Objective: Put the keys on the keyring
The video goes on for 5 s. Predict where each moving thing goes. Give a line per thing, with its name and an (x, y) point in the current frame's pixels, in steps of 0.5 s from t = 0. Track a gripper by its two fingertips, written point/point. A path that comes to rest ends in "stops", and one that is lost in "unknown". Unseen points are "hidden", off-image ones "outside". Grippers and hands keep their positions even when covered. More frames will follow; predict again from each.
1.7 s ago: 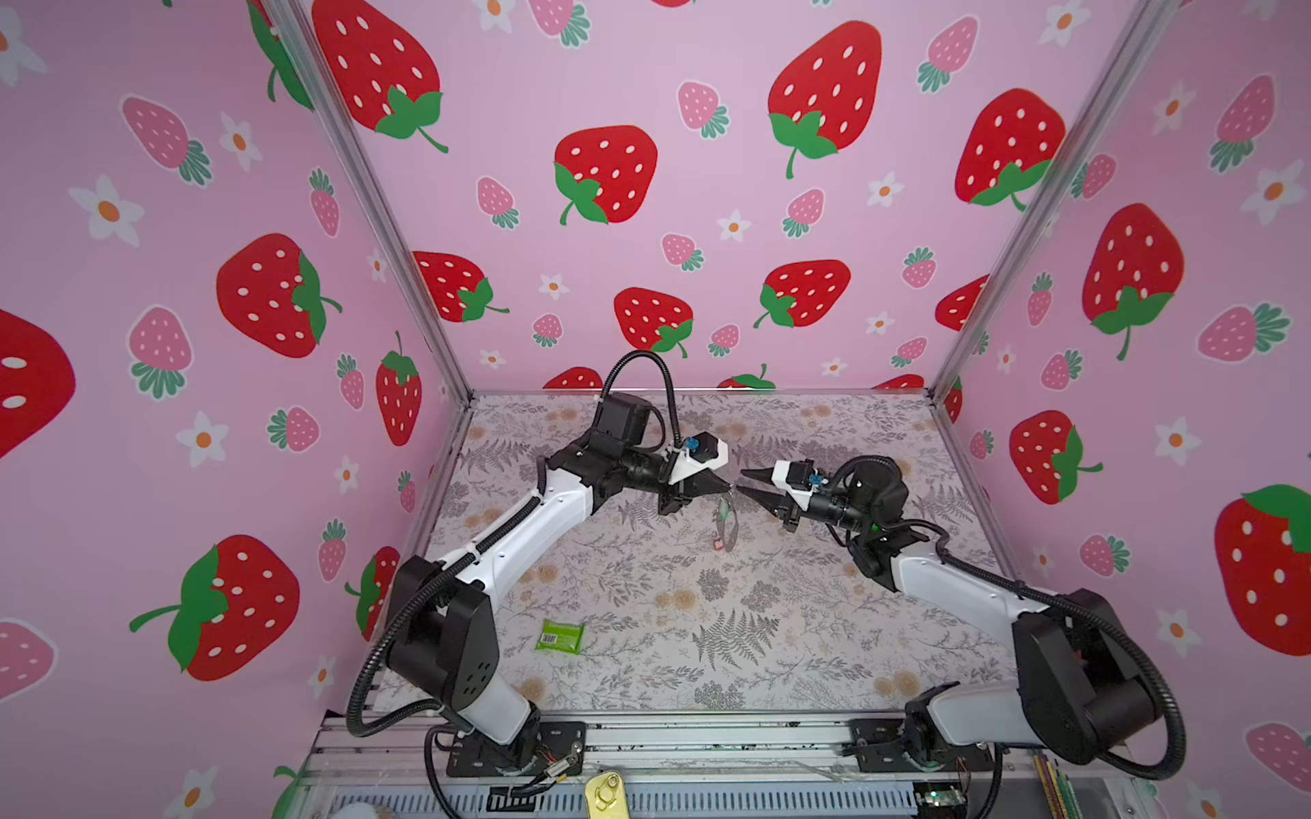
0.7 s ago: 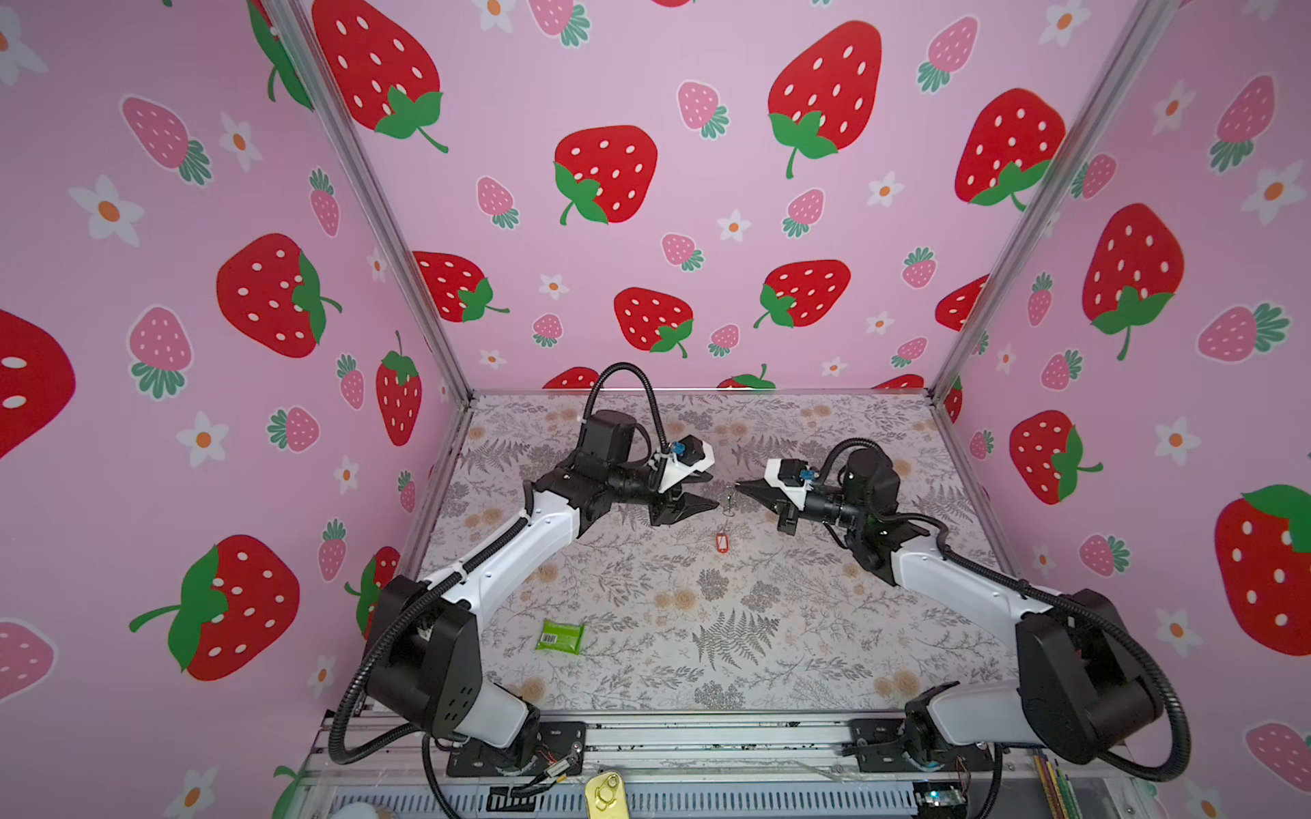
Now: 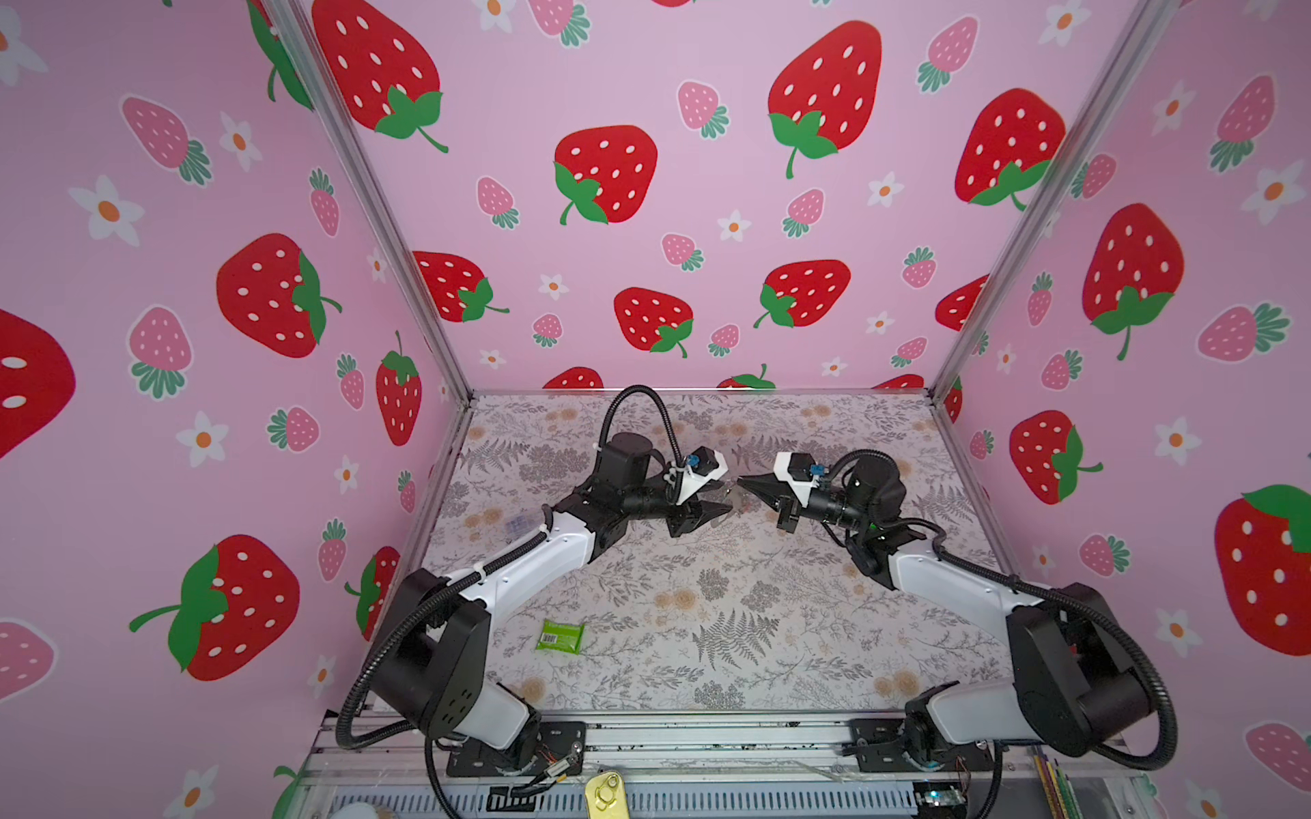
key with red tag: (723, 524) (730, 528) (734, 531) (736, 532) (743, 528) (721, 548) (733, 537) (731, 545) (728, 557) stops

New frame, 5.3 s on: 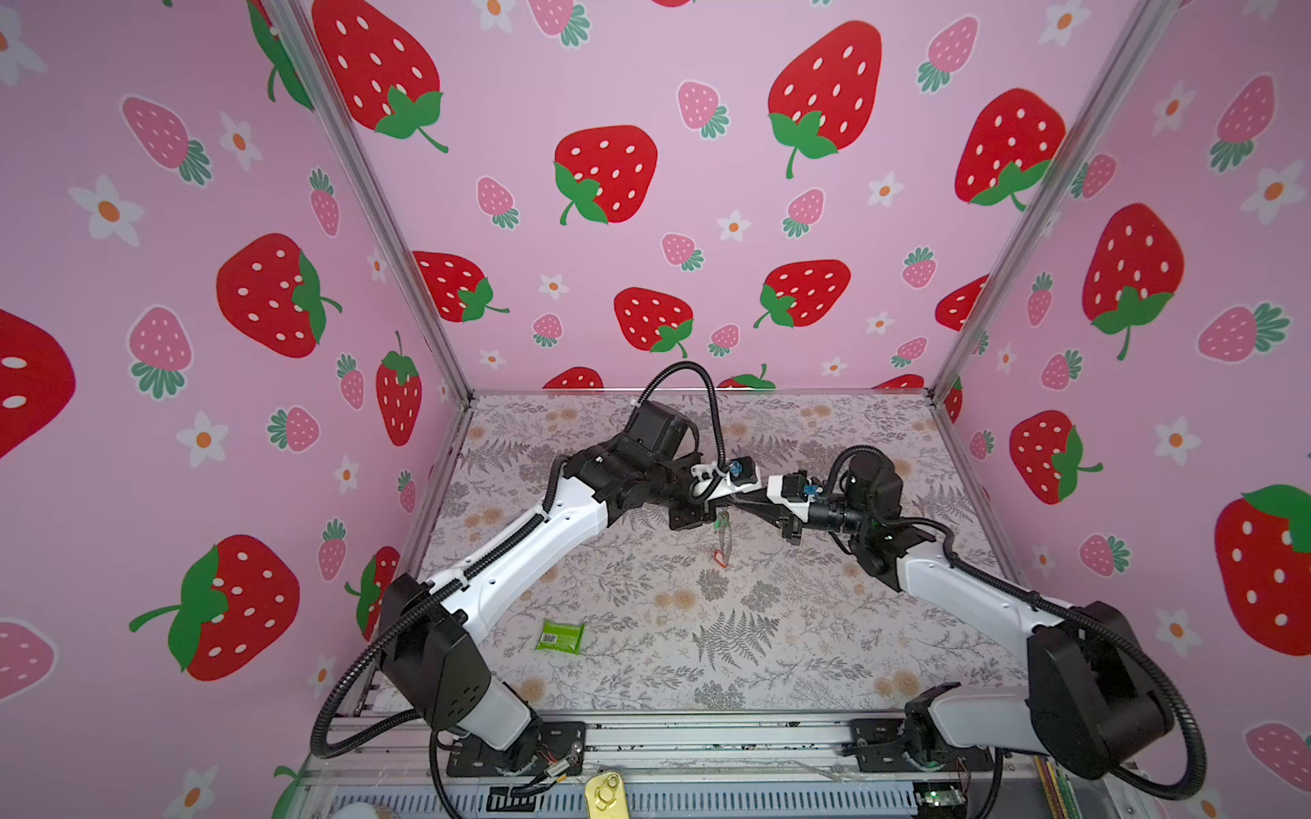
robot's left gripper: (733, 501)/(733, 501) (736, 502)/(736, 502) (709, 492)/(713, 511) (719, 496)/(723, 514) (724, 505)/(724, 506) (729, 508)/(730, 509) (704, 490)/(708, 508) (717, 476)/(718, 494) (726, 482)/(726, 495) (732, 491)/(732, 493) (736, 486)/(736, 486)

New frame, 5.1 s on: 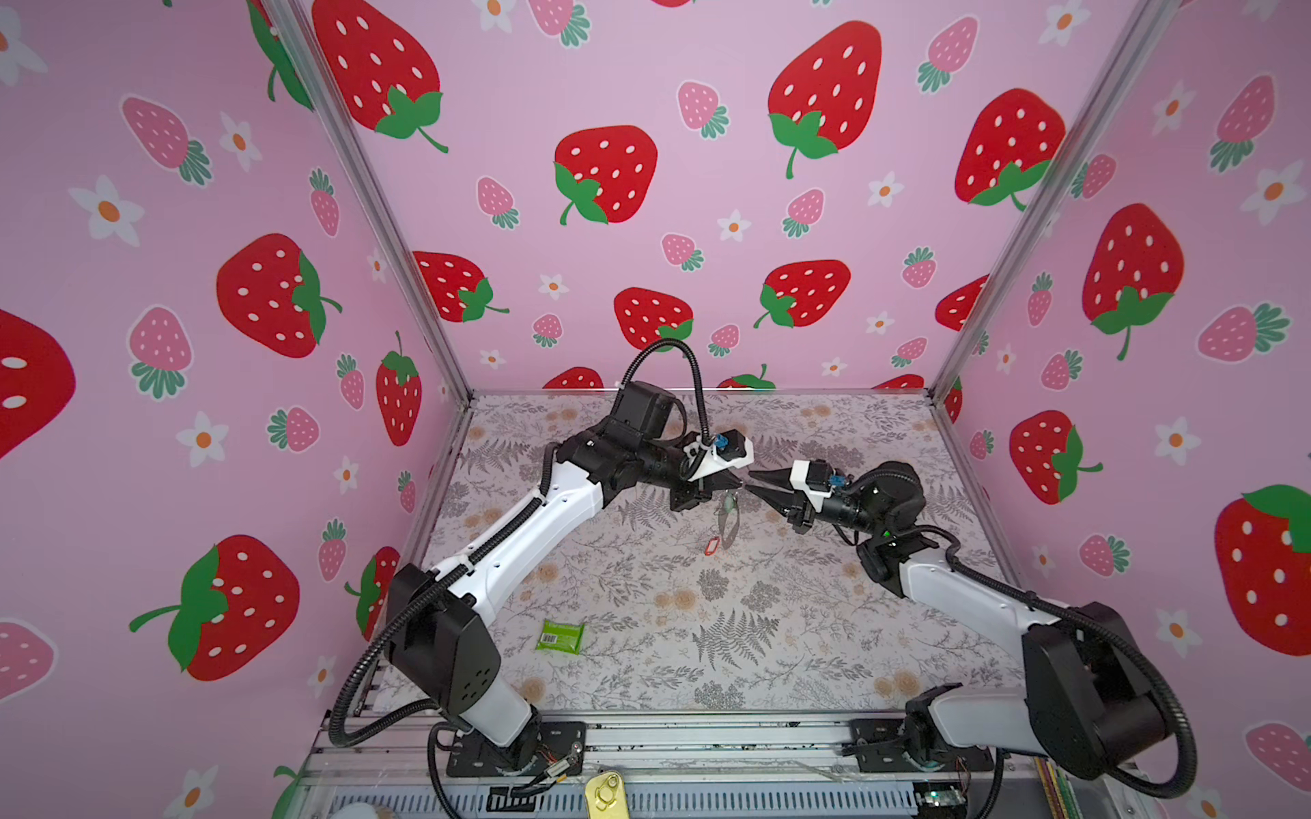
key with red tag: (711, 543) (715, 557) (716, 558) (718, 558) (724, 555) (728, 537) (733, 526) (726, 532) (711, 549) (737, 540) (746, 543)
key with green tag: (723, 510) (719, 518) (721, 521) (724, 522) (727, 514) (730, 502) (735, 494) (735, 487) (731, 479) (736, 486) (739, 489)

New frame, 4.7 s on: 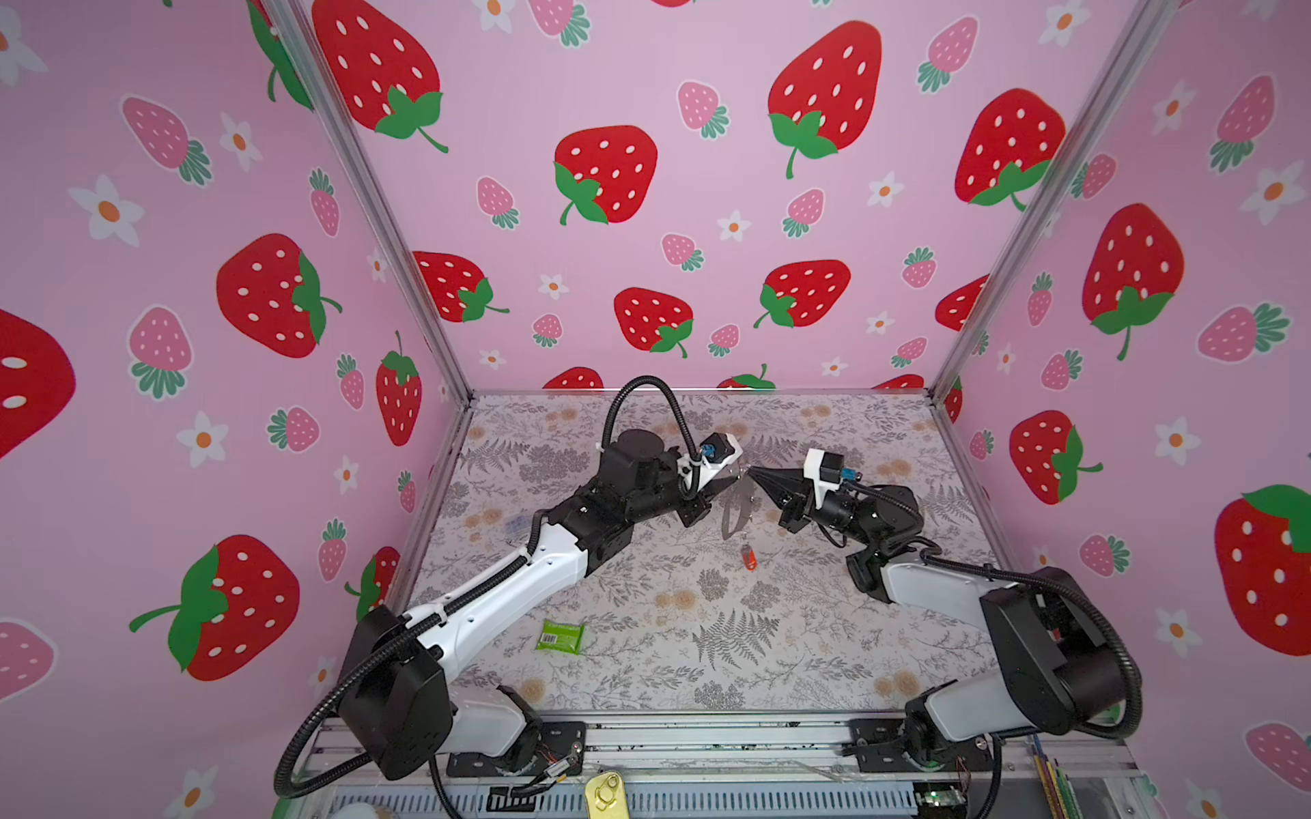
key with red tag: (748, 553) (746, 536) (725, 516) (731, 545) (740, 536) (757, 531) (764, 525) (754, 521) (722, 533) stops

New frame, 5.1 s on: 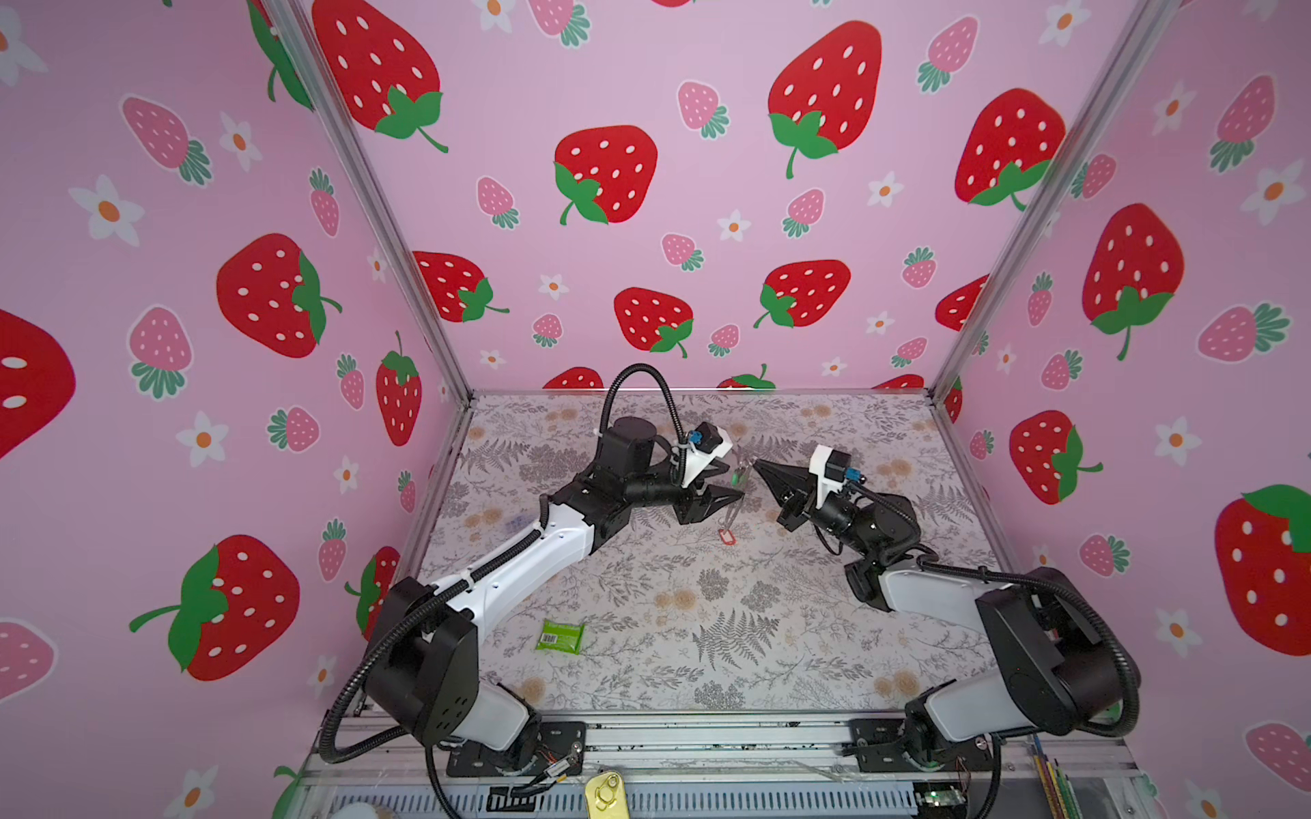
large metal keyring: (737, 495) (746, 489) (742, 484) (745, 485) (772, 498) (756, 501) (746, 504) (739, 501) (729, 508) (730, 502) (731, 495)
key with red tag: (727, 532) (764, 514) (745, 516) (747, 521) (799, 534) (764, 529) (760, 530) (758, 526) (705, 534) (723, 536) (742, 538)
robot's left gripper: (728, 468)/(739, 493) (730, 463)/(738, 477) (740, 468)/(741, 471) (751, 474)/(751, 475) (754, 488)/(755, 488) (729, 480)/(736, 497) (725, 460)/(729, 479) (732, 462)/(735, 478) (735, 467)/(736, 473) (734, 461)/(734, 461) (730, 473)/(730, 473)

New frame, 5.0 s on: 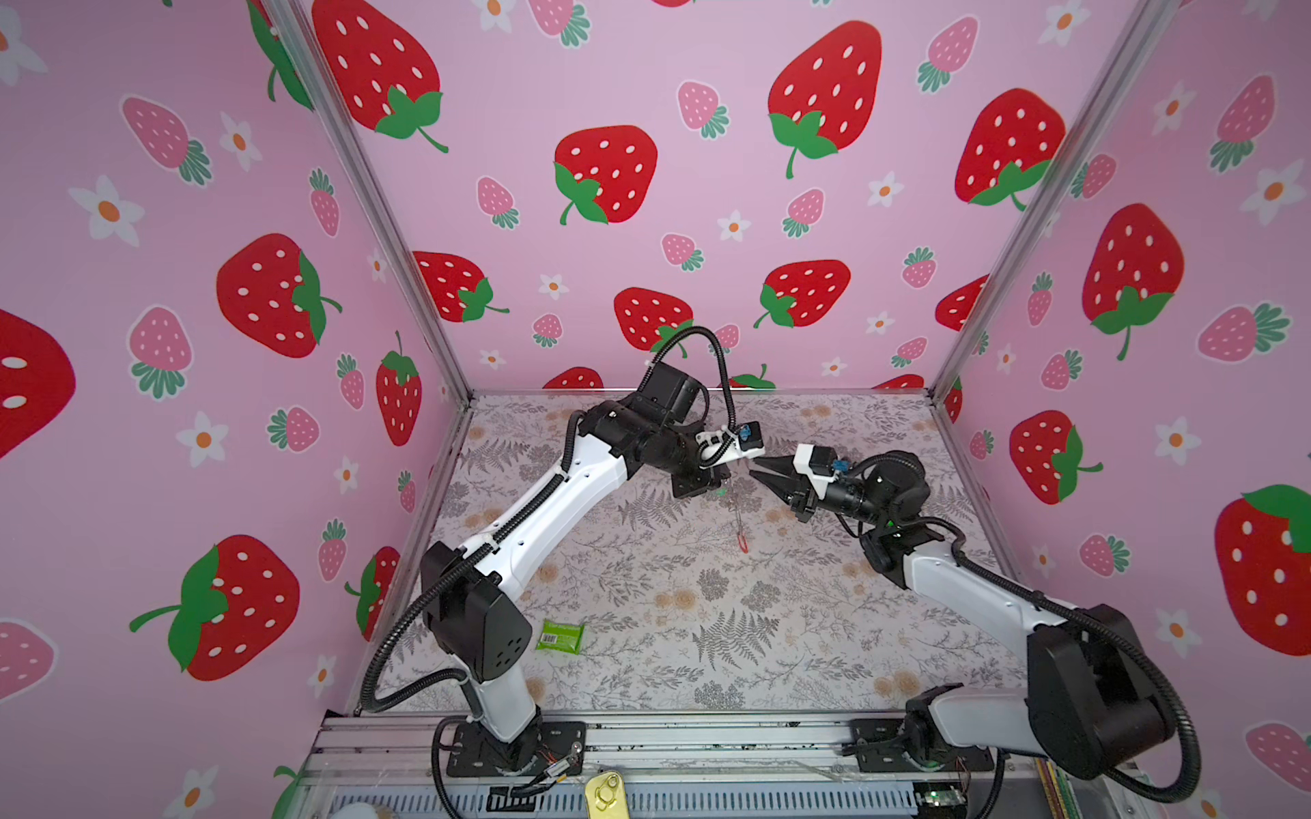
large metal keyring: (731, 495) (733, 511) (732, 520) (744, 520) (740, 522) (731, 510) (733, 511) (739, 508) (737, 499) stops
key with red tag: (742, 538) (730, 527) (719, 545) (742, 547) (733, 536) (715, 541) (742, 534) (721, 531) (731, 526) (737, 520) (726, 526)
robot's left gripper: (730, 473)/(730, 473) (732, 477)/(732, 477) (730, 483)/(730, 483) (737, 485)/(737, 485) (740, 487)/(740, 487) (741, 485)/(742, 490) (702, 472)/(709, 492) (724, 477)/(729, 496) (729, 479)/(733, 498) (730, 471)/(734, 488) (729, 469)/(735, 486)
robot's right gripper: (750, 471)/(753, 461) (739, 481)/(741, 474) (741, 485)/(743, 477) (744, 493)/(747, 484) (744, 488)/(746, 483) (744, 486)/(744, 486) (745, 478)/(745, 478) (742, 473)/(742, 473) stops

